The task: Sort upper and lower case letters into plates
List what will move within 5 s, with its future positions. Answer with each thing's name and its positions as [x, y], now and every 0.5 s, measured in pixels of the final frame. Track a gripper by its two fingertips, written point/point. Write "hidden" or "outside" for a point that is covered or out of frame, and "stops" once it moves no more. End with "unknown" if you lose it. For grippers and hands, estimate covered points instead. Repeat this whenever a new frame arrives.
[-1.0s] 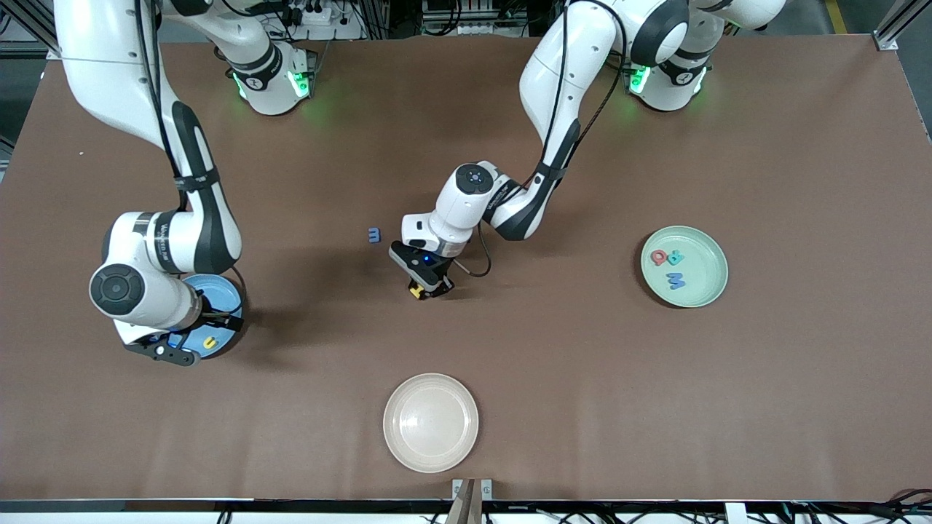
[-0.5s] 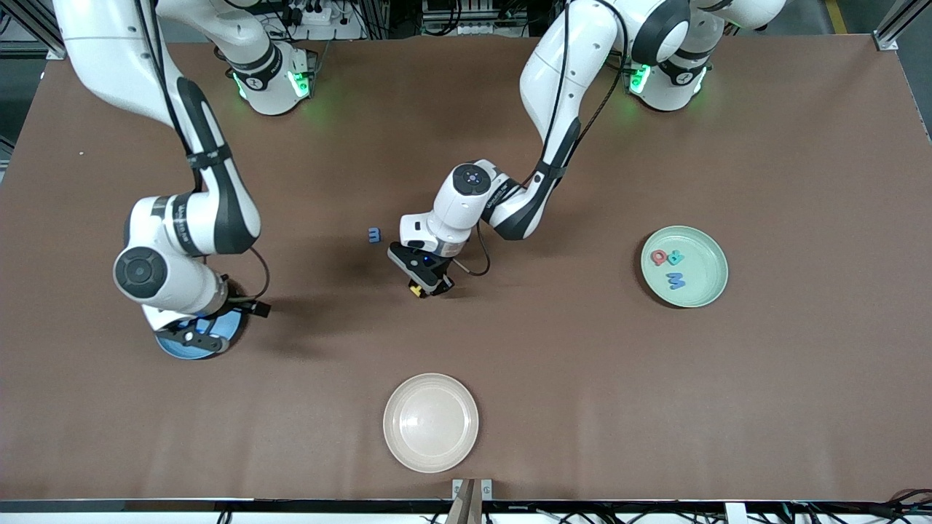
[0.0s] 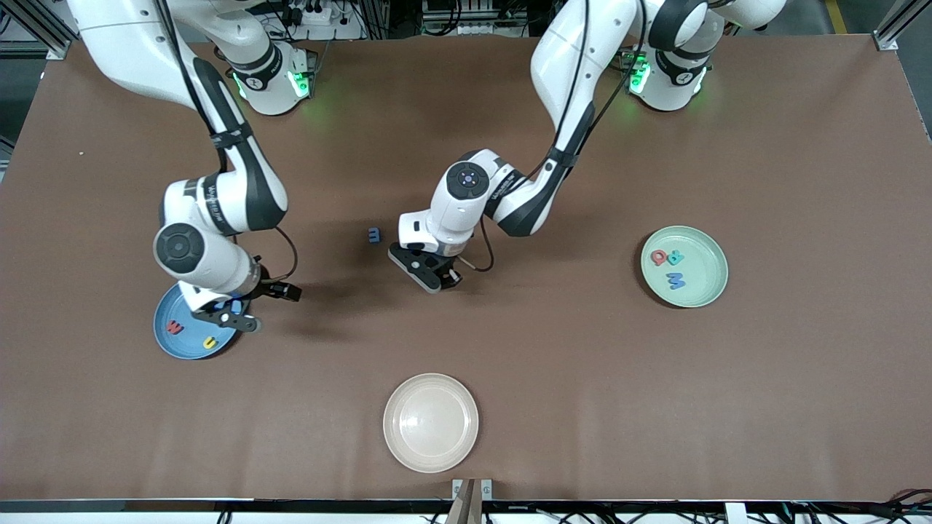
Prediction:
yellow letter H: hidden hidden [540, 288] hidden hidden hidden [687, 275] stops
blue lowercase letter m: [374, 234] [374, 234] hidden hidden hidden hidden hidden hidden hidden hidden [188, 338]
robot's left gripper: [420, 277]/[430, 286] [481, 275]/[492, 285] [588, 273]/[597, 286] [636, 261]/[643, 273] [700, 263]/[707, 276] [691, 251]/[708, 282] [678, 270]/[712, 297] [681, 283]/[725, 304] [719, 253]/[778, 272] [745, 229]/[807, 227] [739, 195]/[799, 193]
robot's right gripper: [255, 287]/[293, 296] [321, 269]/[359, 271] [359, 245]/[395, 242] [356, 242]/[392, 237] [361, 238]/[396, 233] [361, 236]/[394, 232] [374, 237]/[385, 235] [362, 247]/[373, 246] [243, 293]/[255, 294] [177, 307]/[190, 309] [133, 295]/[175, 301]

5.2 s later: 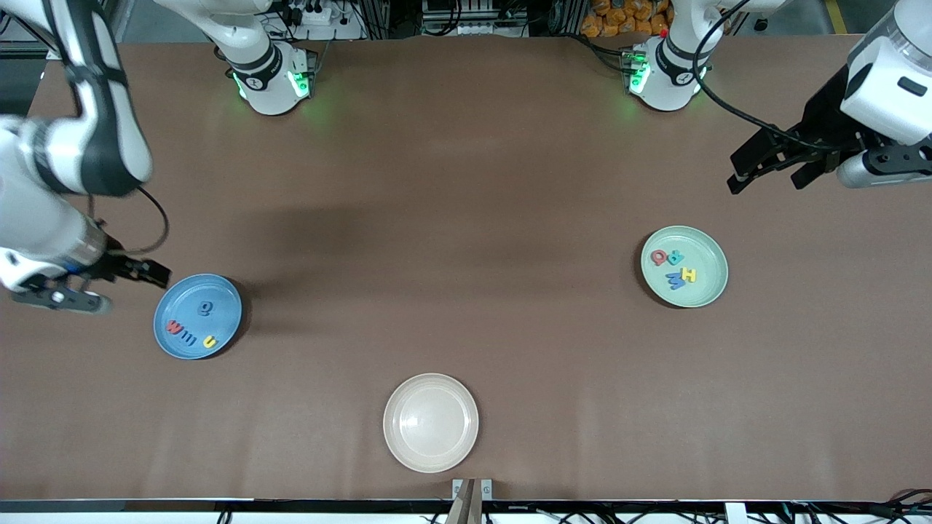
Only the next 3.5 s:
robot's left gripper: [734, 189]/[792, 184] [712, 147]/[775, 139] [696, 158]/[759, 150] [726, 163]/[789, 153] [792, 153]/[857, 144] [792, 148]/[858, 140] [799, 164]/[866, 162] [801, 180]/[867, 180]
robot's right gripper: [117, 278]/[165, 284] [68, 232]/[125, 231] [46, 212]/[109, 208] stops

